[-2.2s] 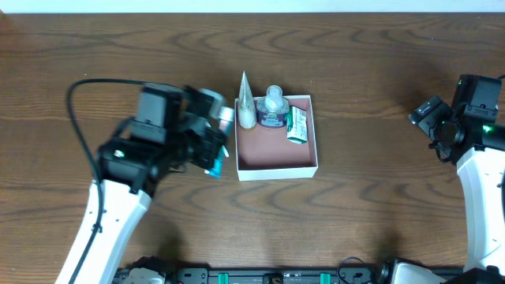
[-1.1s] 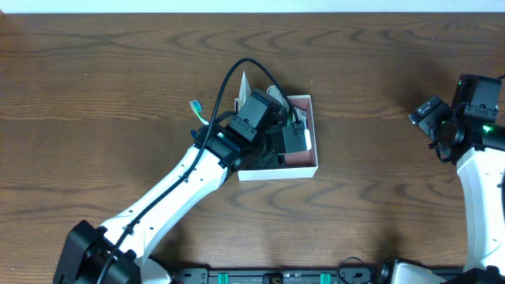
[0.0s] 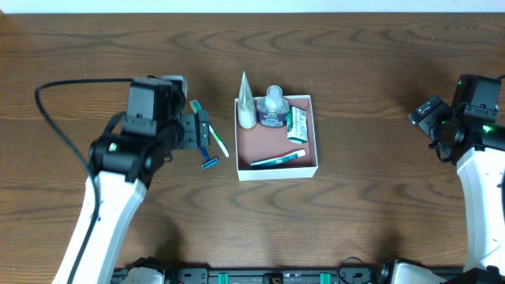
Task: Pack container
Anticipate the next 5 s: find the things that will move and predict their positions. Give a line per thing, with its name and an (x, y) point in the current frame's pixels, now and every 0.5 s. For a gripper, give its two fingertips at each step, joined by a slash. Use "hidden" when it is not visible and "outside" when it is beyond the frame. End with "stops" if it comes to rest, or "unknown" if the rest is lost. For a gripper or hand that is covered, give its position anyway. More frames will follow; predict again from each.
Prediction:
blue razor: (204, 152) (204, 152) (204, 152) (203, 153) (199, 154) (196, 143) (193, 129) (238, 111) (277, 126) (277, 150) hidden
robot's left gripper: (172, 119)/(211, 122) (185, 134)/(212, 128) (192, 149)/(216, 141) (192, 159)/(212, 151) (200, 154)/(204, 152) (201, 153)/(202, 153) (196, 124)/(197, 124) (239, 111)/(240, 111) (282, 130)/(283, 131) (278, 126)/(285, 143) (284, 126)/(292, 146)

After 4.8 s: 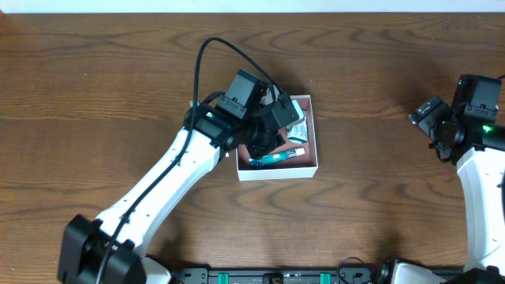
green and white toothbrush: (210, 129) (210, 129) (210, 129) (210, 129) (210, 129) (210, 129) (210, 129) (207, 131) (200, 135) (194, 129) (206, 99)
robot's left gripper: (278, 126)/(286, 143) (267, 130)/(282, 160) (173, 107)/(207, 117) (170, 110)/(198, 106) (178, 112)/(204, 106) (184, 123)/(210, 117) (191, 130)/(216, 125) (189, 141)/(215, 136) (202, 136)/(203, 136) (195, 141)/(196, 141) (201, 97)/(202, 97)

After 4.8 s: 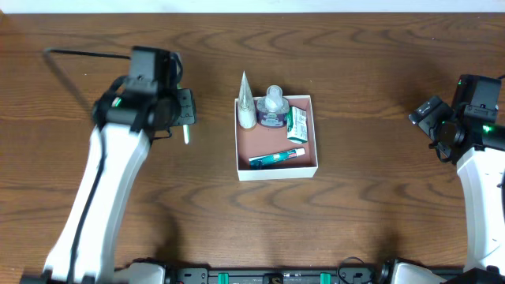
green and white toothbrush: (182, 99) (241, 100) (277, 126) (276, 147) stops
robot's left gripper: (185, 106)/(186, 106) (238, 108)/(239, 109) (279, 132)/(279, 133) (274, 132)/(278, 149) (275, 127)/(281, 163) (245, 133)/(260, 182) (184, 177)/(214, 221) (151, 142)/(200, 166) (133, 139)/(183, 149) (142, 150)/(188, 159) (141, 156)/(184, 163)

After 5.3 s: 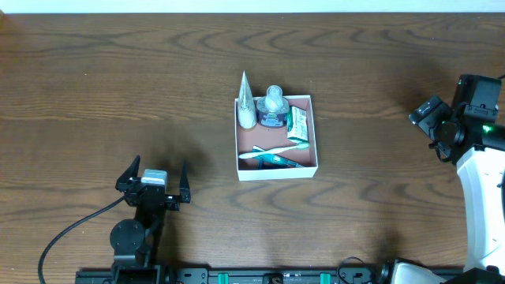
robot's right gripper: (423, 115)/(452, 145) (423, 115)/(452, 145) (424, 113)/(453, 144) (434, 126)/(472, 156) (417, 130)/(459, 142) (384, 146)/(424, 147) (374, 153)/(417, 153) (368, 159)/(410, 158) stops

